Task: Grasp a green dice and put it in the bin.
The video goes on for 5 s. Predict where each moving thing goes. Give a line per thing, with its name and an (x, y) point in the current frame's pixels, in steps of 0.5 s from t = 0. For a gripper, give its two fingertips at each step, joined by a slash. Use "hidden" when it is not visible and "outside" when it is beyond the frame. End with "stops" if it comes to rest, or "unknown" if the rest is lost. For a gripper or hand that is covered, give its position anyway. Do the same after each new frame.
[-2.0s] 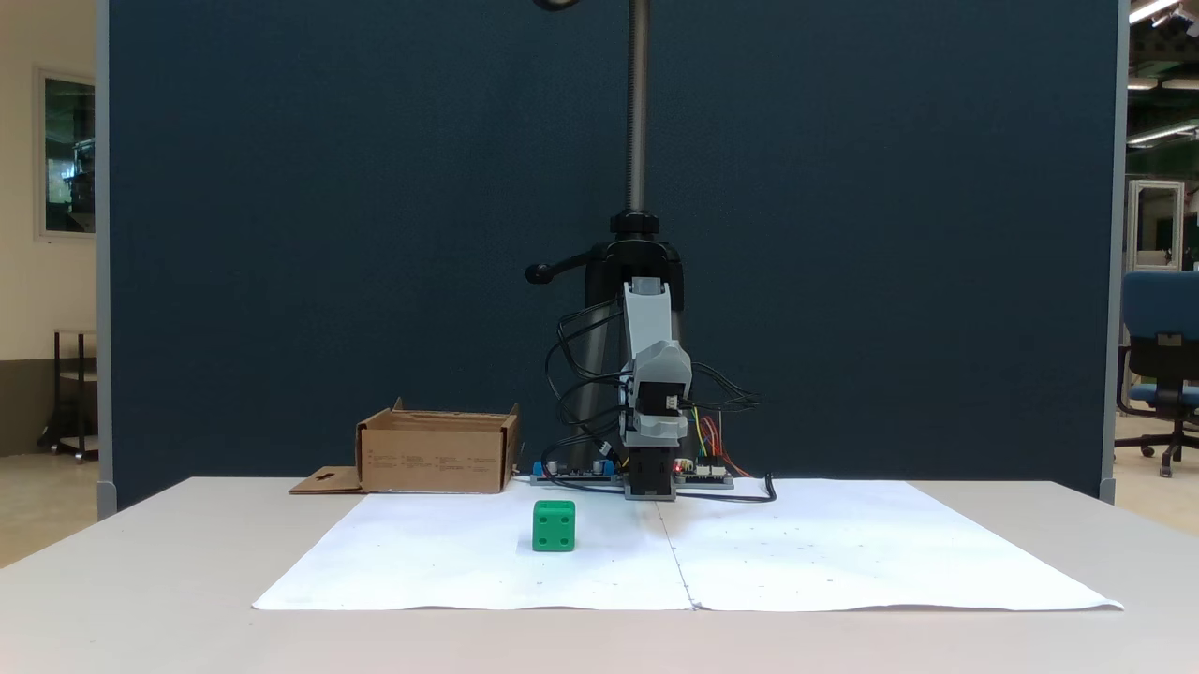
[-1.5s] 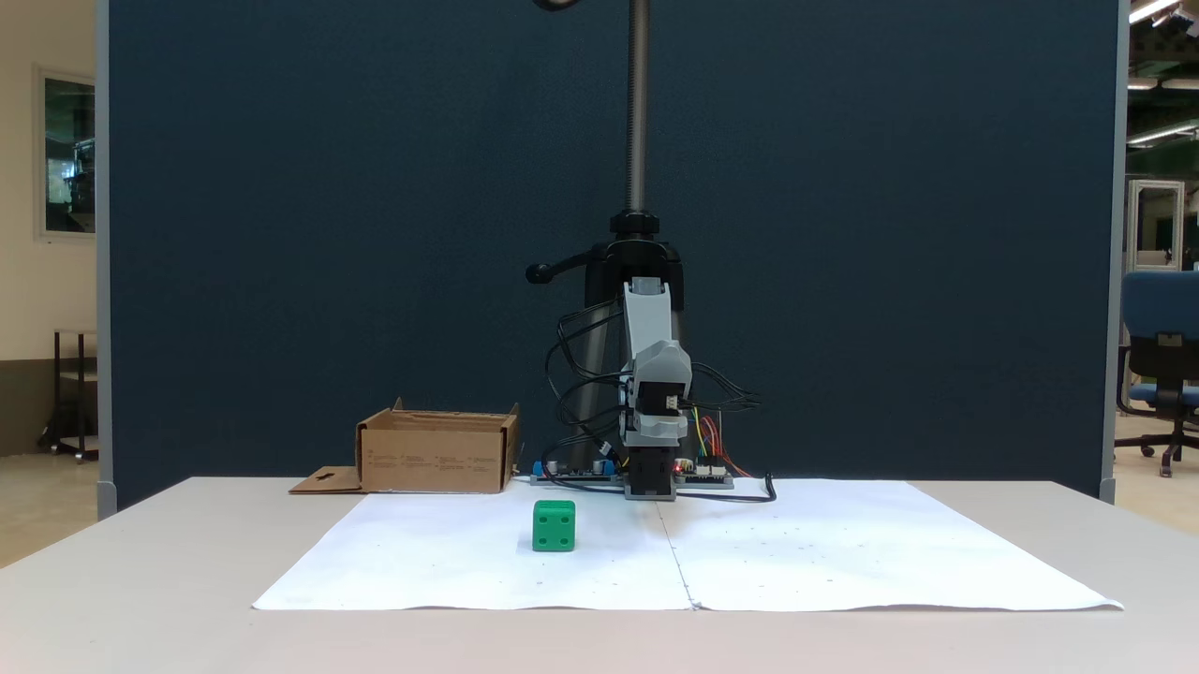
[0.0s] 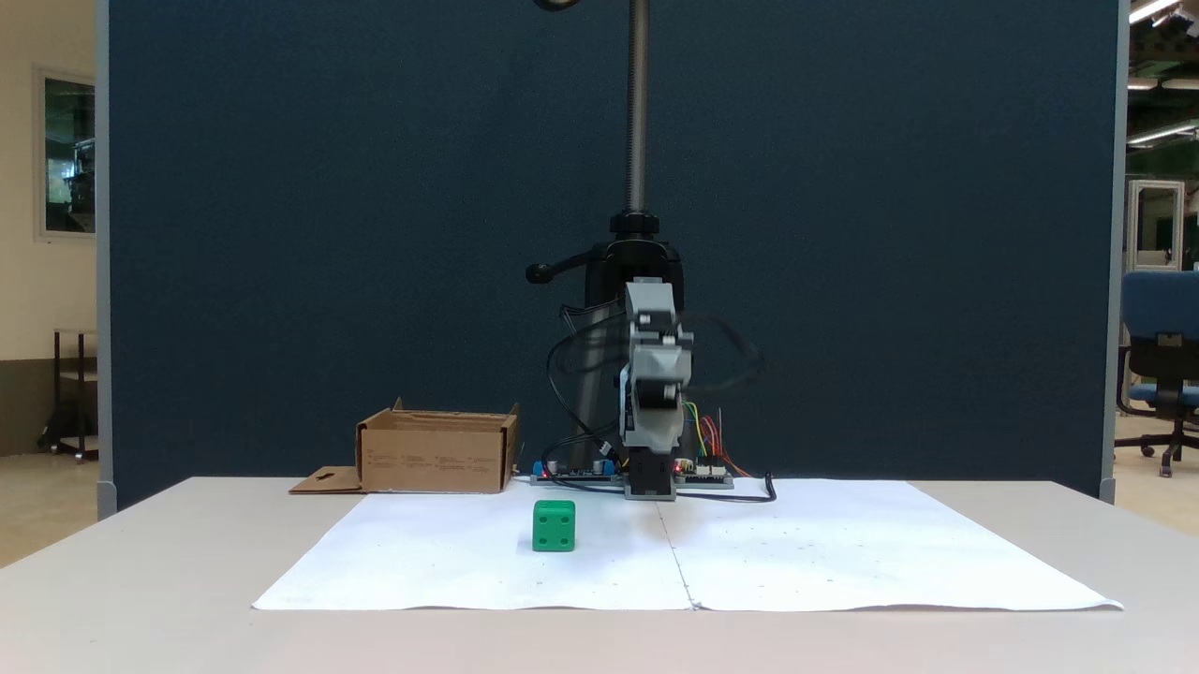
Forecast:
gripper: (680, 339)/(677, 400) (674, 383)/(670, 423) (613, 406)/(619, 425) (559, 433)/(570, 441) (534, 458)/(546, 459) (533, 493)/(546, 485) (542, 512)/(554, 497) (545, 528)/(550, 514) (545, 543)/(549, 526) (537, 552)/(543, 536) (537, 555)/(546, 538)

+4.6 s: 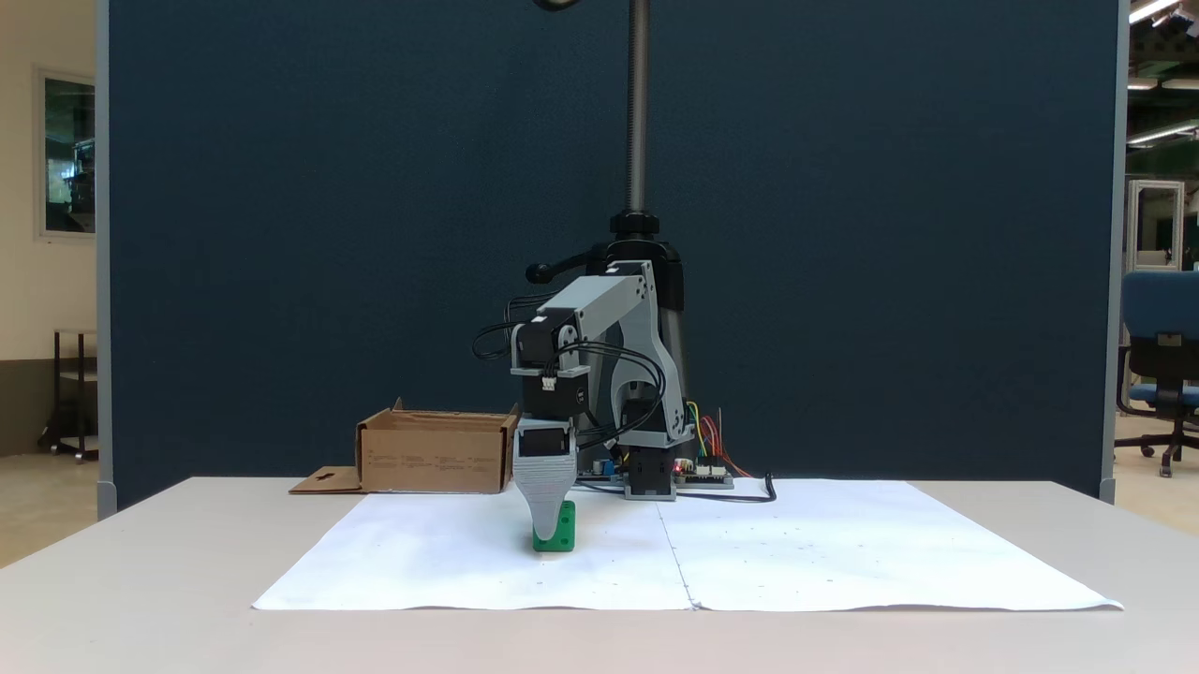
green dice: (553, 526) (553, 526) (553, 526) (553, 526) (553, 526) (553, 526) (553, 526) (553, 526) (553, 526) (512, 478) (471, 429)
gripper: (537, 552)/(543, 536) (535, 555)/(546, 538) (533, 558)/(548, 543) (534, 562)/(549, 546) (537, 567)/(550, 553) (539, 571)/(549, 557) (539, 572)/(547, 558) (539, 573)/(546, 561) (533, 571)/(538, 564) (526, 560)/(531, 558) (453, 440)/(467, 456)

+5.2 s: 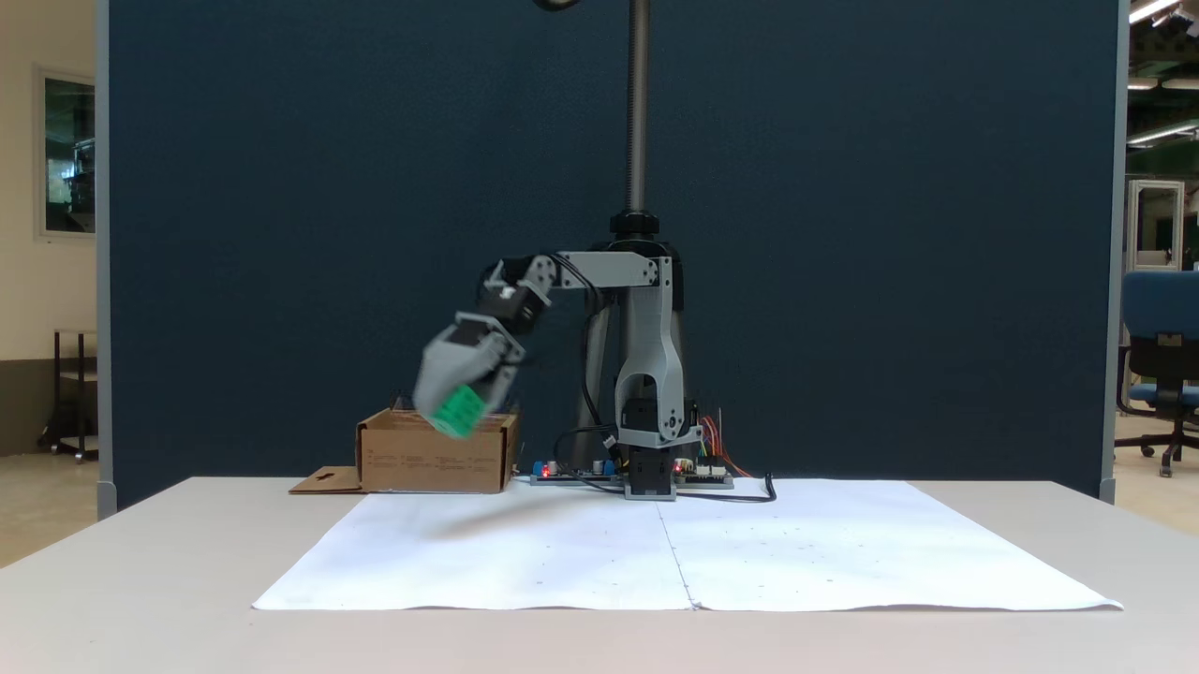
green dice: (455, 410) (407, 371) (444, 382) (441, 402) hidden hidden hidden hidden hidden hidden hidden
gripper: (404, 394)/(420, 414) (351, 346)/(371, 367) (394, 372)/(417, 384) (401, 405)/(424, 414) (370, 393)/(407, 412) (330, 266)/(351, 310) (378, 212)/(396, 275) (536, 289)/(549, 351) (654, 350)/(655, 410) (668, 387)/(667, 445) (672, 351)/(673, 411)

